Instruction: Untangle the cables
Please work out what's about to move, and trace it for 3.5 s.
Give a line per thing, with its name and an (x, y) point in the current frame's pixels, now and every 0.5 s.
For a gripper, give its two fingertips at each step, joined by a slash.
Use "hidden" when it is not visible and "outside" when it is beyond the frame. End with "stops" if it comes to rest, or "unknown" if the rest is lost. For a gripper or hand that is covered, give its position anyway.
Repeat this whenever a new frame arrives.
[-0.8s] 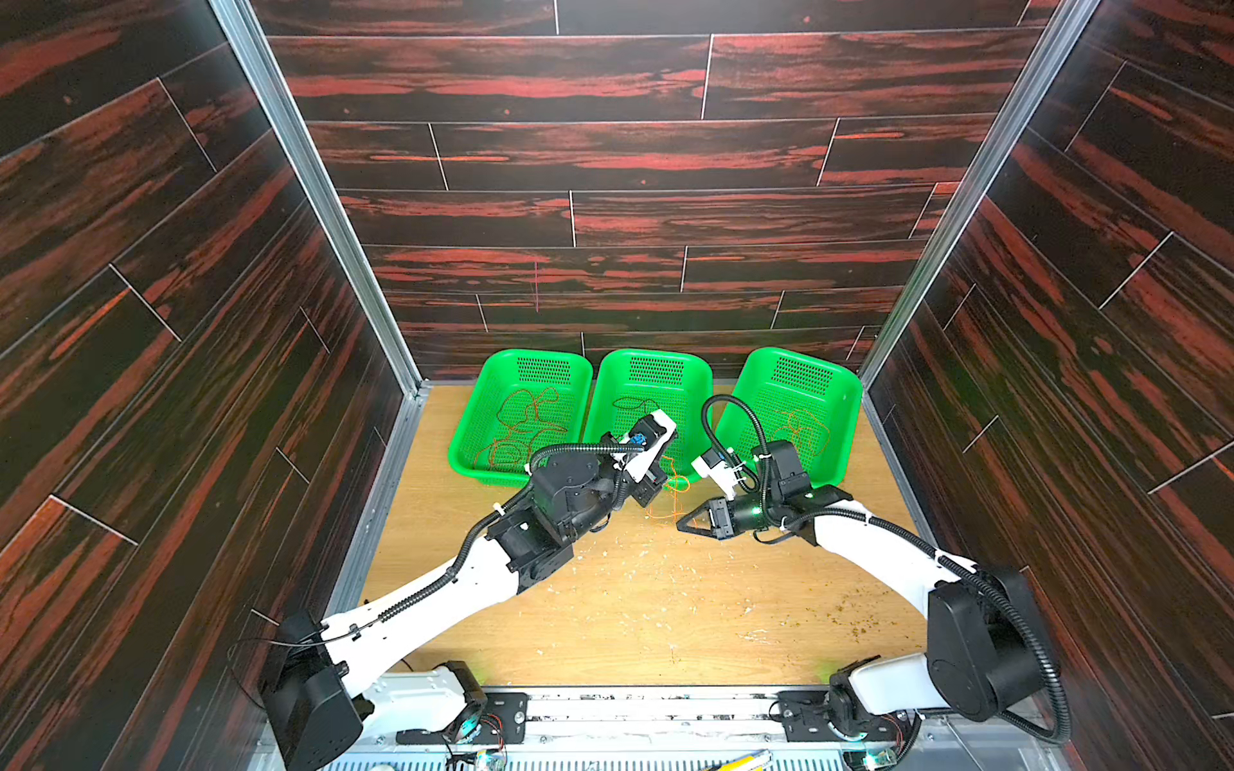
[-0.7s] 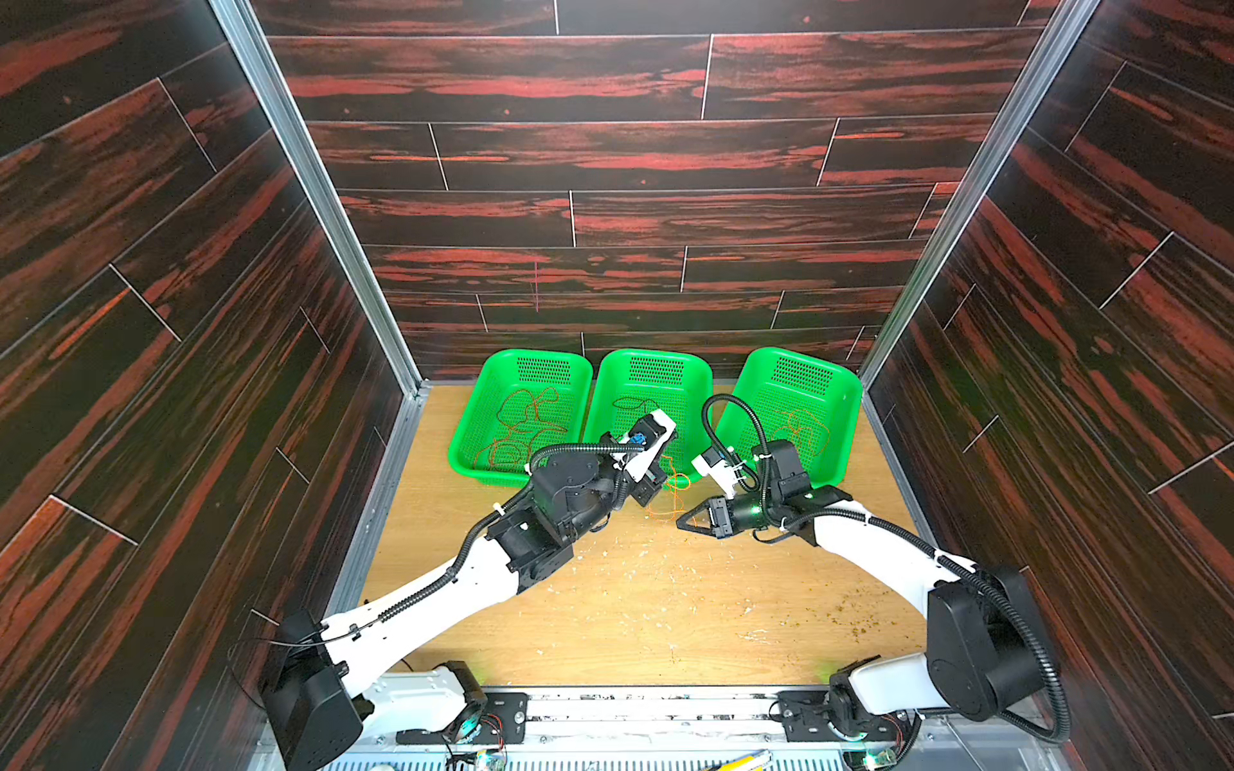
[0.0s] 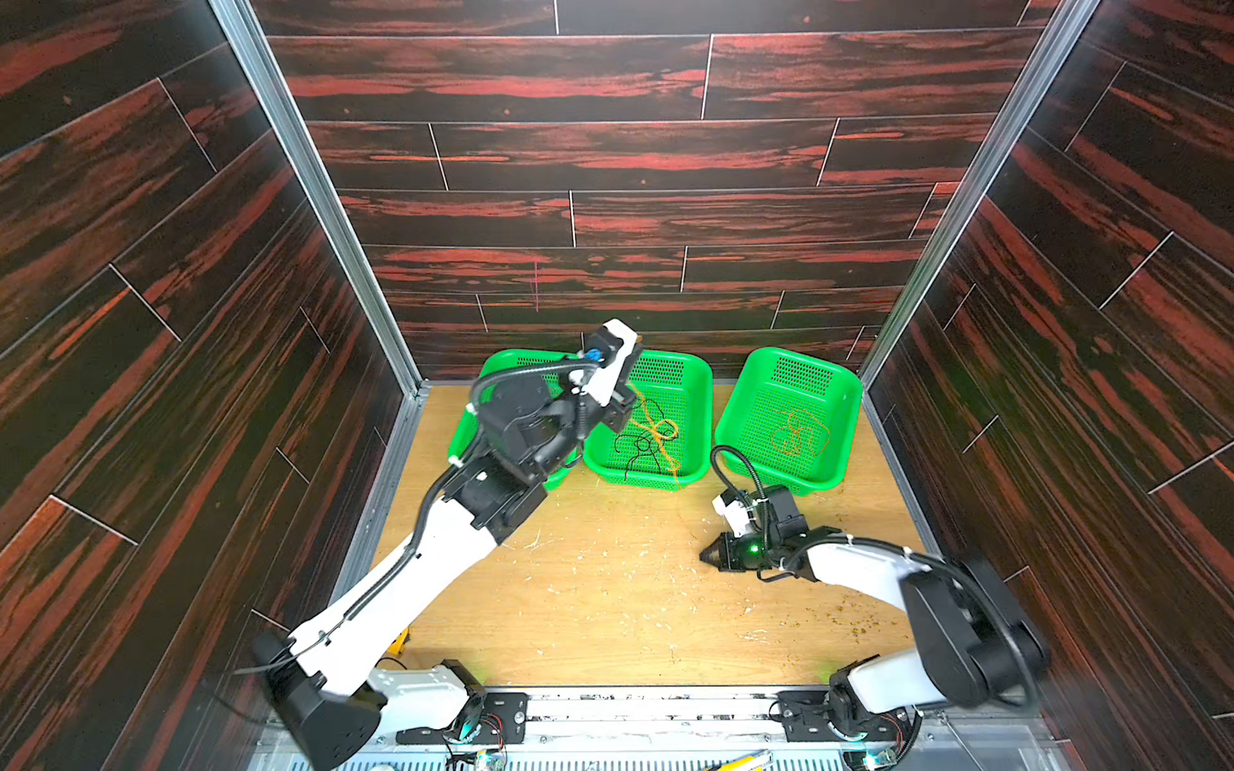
yellow-orange cable: (656, 432) (698, 411) (756, 360) (778, 416) (772, 440) stops
robot's left gripper: (641, 348)/(642, 349) (695, 327)/(696, 328) (755, 283)/(756, 284) (782, 348)/(783, 349) (764, 377)/(802, 406) (641, 386)/(693, 416) (429, 531)/(482, 517) (447, 509)/(494, 499)
robot's right gripper: (701, 557)/(701, 557) (727, 518)/(752, 518) (782, 492)/(830, 501) (807, 491)/(858, 506) (825, 481)/(882, 496) (792, 500)/(847, 508) (785, 513)/(835, 517) (791, 490)/(837, 489)

